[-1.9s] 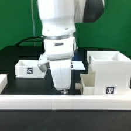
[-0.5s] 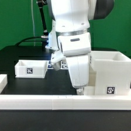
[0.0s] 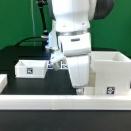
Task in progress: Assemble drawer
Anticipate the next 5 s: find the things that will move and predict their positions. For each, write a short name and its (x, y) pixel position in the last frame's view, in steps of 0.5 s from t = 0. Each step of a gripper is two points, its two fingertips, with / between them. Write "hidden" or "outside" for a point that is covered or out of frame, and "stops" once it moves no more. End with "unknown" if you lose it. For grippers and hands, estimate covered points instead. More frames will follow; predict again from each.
white drawer with knob: (95, 87) (102, 87) stops
gripper: (79, 93)/(76, 82) (86, 92)/(82, 82) (85, 92)/(82, 81) (70, 82)/(70, 73) (65, 75)/(67, 67) (53, 74)/(59, 67) (49, 73)/(62, 66) (37, 68)/(56, 64) (37, 67)/(56, 65) (35, 65)/(54, 64) (35, 64)/(53, 63)

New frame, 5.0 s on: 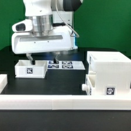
white drawer with knob: (31, 69) (31, 69) (31, 69) (32, 69) (36, 68) (40, 66) (44, 66) (49, 66) (59, 68) (63, 68) (68, 69)
gripper: (35, 64)/(53, 63) (35, 67)/(53, 66) (37, 70)/(54, 69) (43, 70)/(48, 70) (46, 69)/(47, 69) (54, 64)/(55, 64) (58, 62)/(59, 62) (59, 62)/(61, 62) (62, 64)/(62, 63) (61, 64)/(61, 64) (61, 65)/(61, 65)

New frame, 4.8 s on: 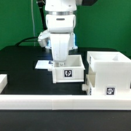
white drawer with knob: (68, 69) (68, 69) (69, 70) (72, 73) (73, 73) (74, 73) (77, 74) (77, 75) (78, 75) (79, 75) (79, 75)
gripper: (61, 65)/(61, 65) (62, 65)/(62, 65) (62, 67)/(62, 67) (64, 70)/(64, 69) (65, 71)/(65, 70) (68, 70)/(68, 70) (68, 72)/(68, 72) (69, 73)/(69, 72) (71, 73)/(71, 72) stops

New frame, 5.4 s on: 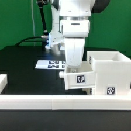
gripper: (73, 73)/(73, 72) (73, 73)/(73, 72) (72, 73)/(72, 72) (74, 73)/(74, 72) (71, 73)/(71, 72) (73, 73)/(72, 72) (72, 73)/(72, 73) (75, 74)/(74, 69) (69, 62)/(67, 56) (51, 64)/(50, 57) (49, 73)/(48, 65)

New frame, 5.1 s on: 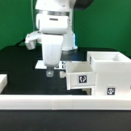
white drawer with knob: (81, 75) (81, 75) (81, 75) (82, 75) (83, 75) (96, 75) (100, 75) (102, 75) (104, 75) (106, 75) (106, 75)
gripper: (49, 75)/(48, 66) (40, 79)/(41, 70) (41, 81)/(43, 71) (53, 81)/(53, 72) (64, 83)/(63, 74) (76, 82)/(75, 73) (82, 82)/(80, 73) (79, 82)/(77, 71) (80, 82)/(77, 72) (89, 81)/(85, 71) (79, 80)/(75, 70)

